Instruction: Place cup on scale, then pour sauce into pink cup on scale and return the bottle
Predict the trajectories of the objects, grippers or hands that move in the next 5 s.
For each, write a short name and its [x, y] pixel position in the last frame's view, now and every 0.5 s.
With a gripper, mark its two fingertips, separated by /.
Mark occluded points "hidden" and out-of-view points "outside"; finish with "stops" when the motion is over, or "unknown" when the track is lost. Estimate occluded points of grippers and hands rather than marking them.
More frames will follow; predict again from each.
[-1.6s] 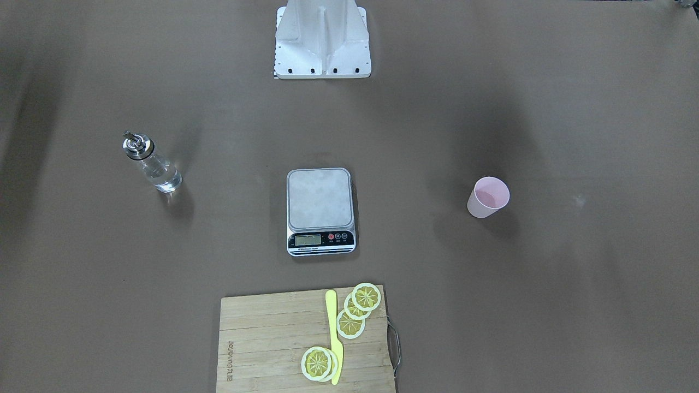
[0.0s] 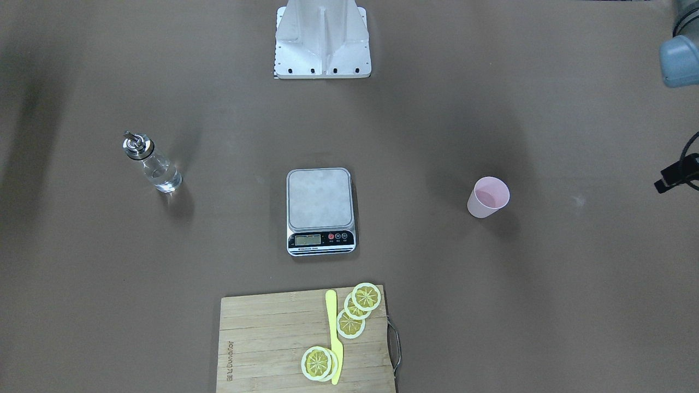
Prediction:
robot's left gripper: [665, 187]/[624, 196] [596, 188]/[557, 200] [546, 184]/[510, 196] [534, 183]/[499, 194] [530, 183]/[497, 192] [525, 184]/[497, 192] [519, 184]/[492, 192] [515, 187]/[489, 193] [508, 188]/[487, 193] [505, 191]/[487, 194] [496, 192]/[491, 193]
robot's right gripper: outside outside outside outside outside [21, 122]/outside [54, 139]/[22, 168] [74, 139]/[44, 170] [101, 143]/[72, 174] [125, 145]/[97, 176] [140, 145]/[113, 176]

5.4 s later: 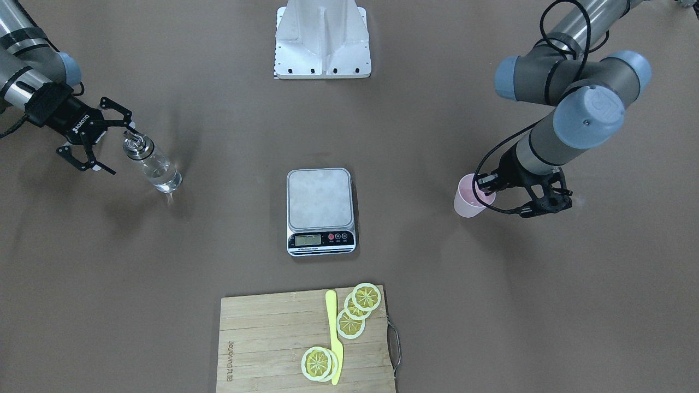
pink plastic cup: [474, 195] [448, 195] [423, 195] [394, 194] [351, 194] [323, 193] [315, 194] [310, 194] stops
clear glass sauce bottle with metal spout: [155, 165] [155, 165] [155, 165] [155, 165] [155, 165] [155, 165] [155, 165] [154, 167] [152, 171] [149, 176] [148, 179]
robot's left gripper: [487, 192]/[486, 192] [467, 186]/[466, 186] [439, 185]/[437, 186] [389, 185]/[388, 186] [351, 180]/[350, 181] [335, 186]/[334, 187] [327, 191]/[326, 191] [321, 185]/[320, 186] [320, 185]/[319, 185] [333, 178]/[307, 192] [351, 165]/[313, 180]
robot's right gripper: [143, 142]/[116, 173] [152, 142]/[126, 173] [159, 145]/[134, 175] [169, 145]/[144, 176] [169, 144]/[144, 175] [162, 147]/[136, 178] [166, 150]/[140, 182] [169, 152]/[143, 183] [166, 160]/[148, 183] [164, 168]/[144, 191] [170, 173]/[148, 196]

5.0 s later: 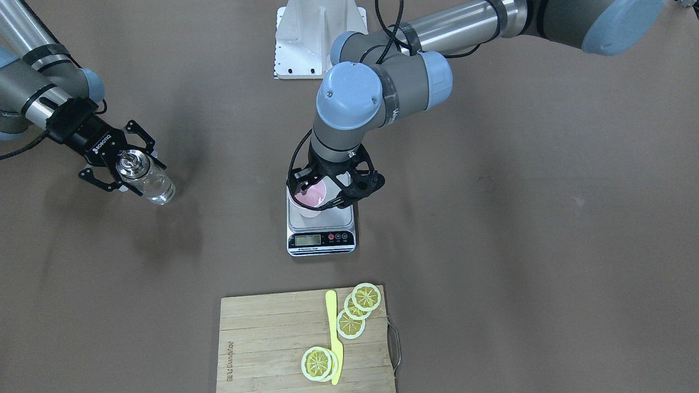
clear glass sauce bottle with metal spout: [147, 179] [168, 185] [192, 180] [204, 176] [215, 171] [220, 170] [223, 170] [227, 170] [235, 169] [242, 168] [241, 168]
robot's left gripper: [350, 165]/[312, 181] [413, 158]/[371, 168] [505, 157]/[456, 161] [596, 170]/[542, 171] [685, 177]/[629, 177] outside outside outside outside outside outside
robot's right gripper: [170, 172]/[147, 196] [186, 185]/[163, 207] [210, 181]/[186, 202] [228, 170]/[203, 190] [236, 173]/[212, 191] [238, 174]/[214, 190] [240, 174]/[216, 189] [245, 180]/[223, 194] [252, 175]/[232, 188] [256, 171]/[237, 184] [258, 175]/[242, 187]

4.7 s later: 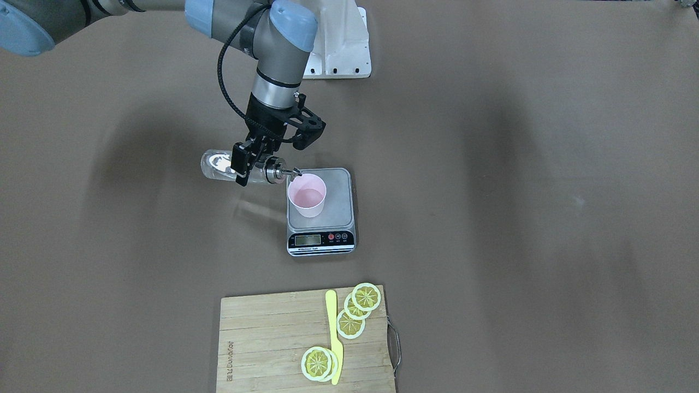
clear glass sauce bottle with metal spout: [245, 167] [239, 168] [233, 170] [228, 171] [230, 169] [233, 166] [232, 163] [230, 159] stops
robot's right gripper: [258, 173]/[240, 186] [256, 174]/[241, 187] [249, 170]/[235, 184] [240, 176]/[225, 190] [238, 179]/[224, 193] [241, 174]/[229, 188] [242, 169]/[231, 182] [239, 165]/[228, 178] stops

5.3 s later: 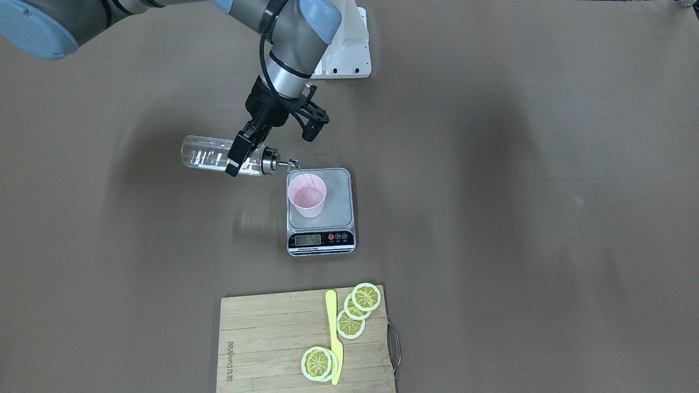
clear glass sauce bottle with metal spout: [233, 156] [228, 155] [202, 164] [172, 174] [142, 185] [98, 194] [63, 200] [51, 197] [43, 200] [38, 204] [35, 209]
robot's right gripper: [242, 163]/[229, 176] [241, 162]/[225, 174] [225, 168]/[203, 183] [198, 181]/[171, 199] [161, 188]/[132, 208] [125, 203]/[95, 226] [86, 195]/[55, 220] [73, 190]/[44, 216] [62, 193]/[35, 218] [52, 197]/[26, 221] [47, 204]/[19, 227]

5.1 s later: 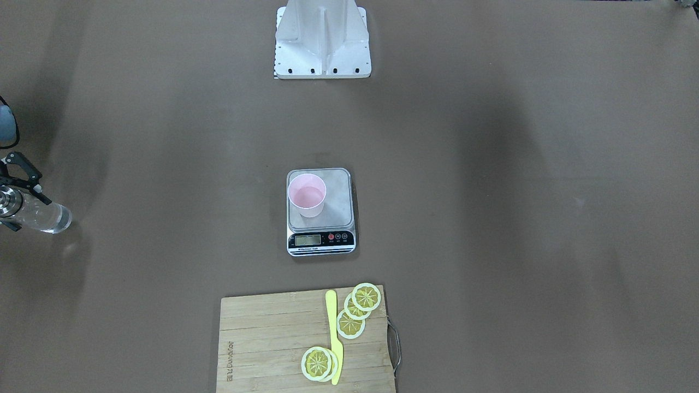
clear glass sauce bottle with metal spout: [34, 211] [39, 212] [44, 213] [50, 215] [58, 212] [67, 209] [75, 206] stops
robot's right gripper: [47, 206]/[19, 228] [49, 210]/[20, 233] [56, 210]/[27, 232] [67, 210]/[38, 233] [73, 209]/[45, 232] [87, 205]/[61, 227] [94, 202]/[69, 225] [95, 200]/[70, 223] [95, 198]/[69, 223] [94, 190]/[59, 223] [83, 185]/[49, 217]

